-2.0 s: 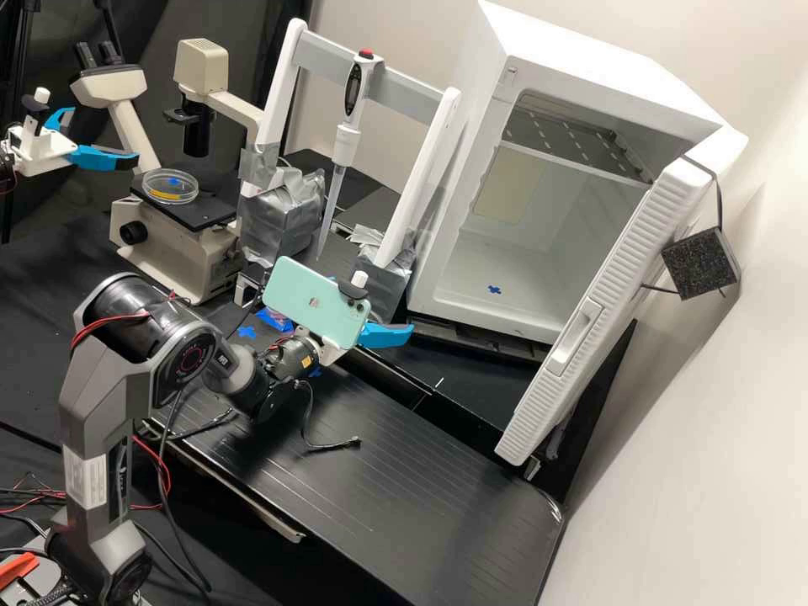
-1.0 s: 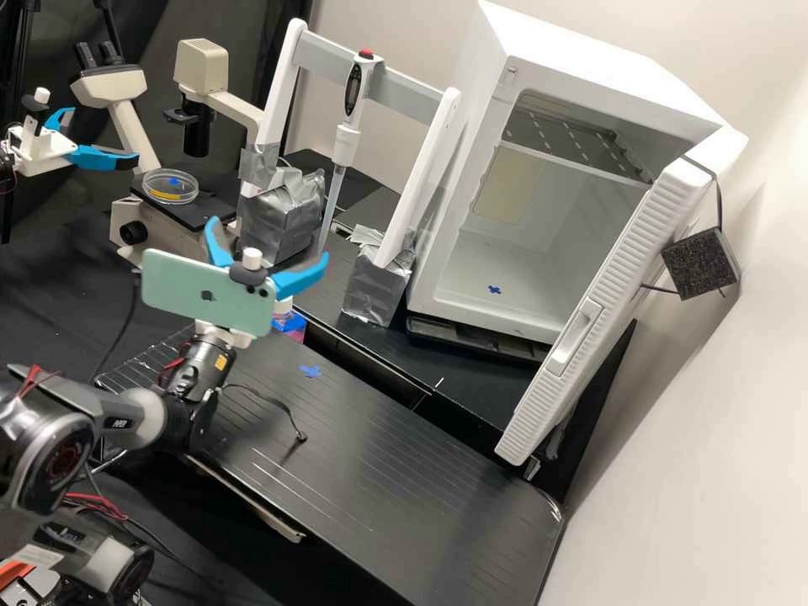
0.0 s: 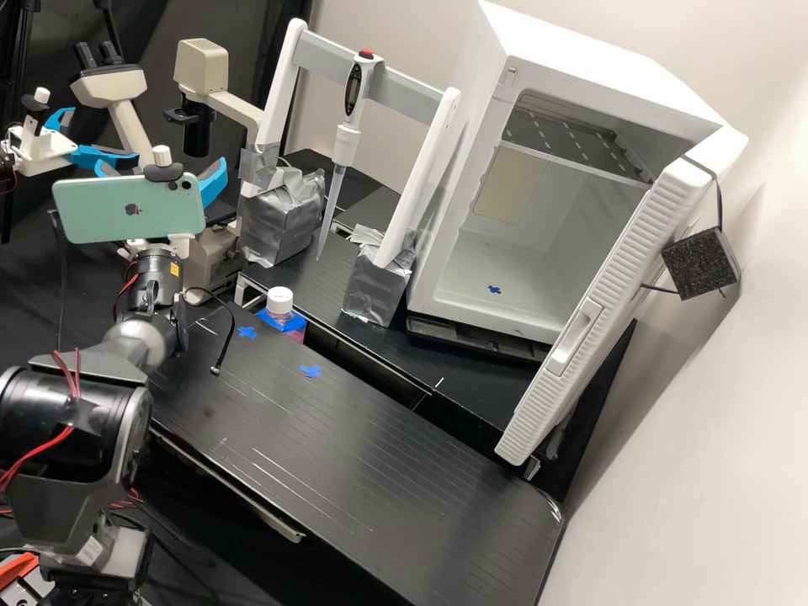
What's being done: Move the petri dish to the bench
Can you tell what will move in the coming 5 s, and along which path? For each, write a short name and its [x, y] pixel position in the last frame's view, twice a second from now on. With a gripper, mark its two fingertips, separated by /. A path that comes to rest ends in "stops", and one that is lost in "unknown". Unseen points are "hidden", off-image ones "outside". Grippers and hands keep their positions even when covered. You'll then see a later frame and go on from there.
robot's right gripper: [215, 163]/[106, 163] [169, 134]/[60, 143] [189, 141]/[93, 145] [198, 157]/[108, 154] [207, 179]/[120, 170] [204, 176]/[117, 166] [205, 178]/[119, 167] [212, 180]/[127, 174] [197, 180]/[143, 176] [193, 181]/[138, 176] [188, 181]/[133, 178]

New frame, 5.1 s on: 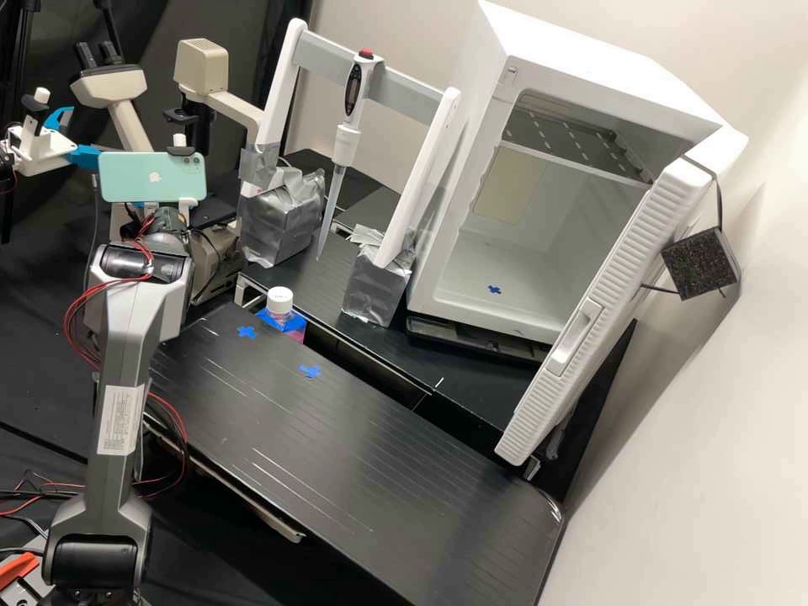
clear petri dish: hidden hidden hidden hidden [184, 207] [216, 271] [250, 305] [297, 347] [321, 369] stops
robot's right gripper: [188, 181]/[133, 178] [192, 186]/[137, 182] [222, 189]/[167, 179] [220, 173]/[162, 167] [210, 196]/[146, 191] [245, 275]/[182, 268] [278, 309]/[215, 296] [328, 361]/[271, 341] [351, 389]/[296, 364] [350, 389]/[295, 363] [344, 384]/[289, 359]

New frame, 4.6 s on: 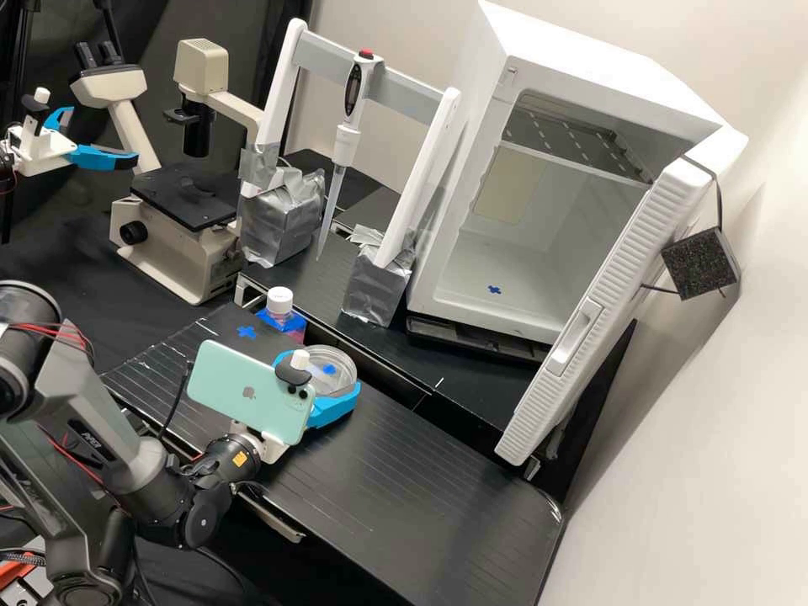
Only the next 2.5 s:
clear petri dish: [324, 372] [319, 370] [314, 368] stops
robot's right gripper: [349, 388]/[295, 362] [340, 381]/[285, 357] [337, 380]/[281, 356] [350, 387]/[262, 350] [338, 332]/[244, 299] [366, 294]/[281, 243]

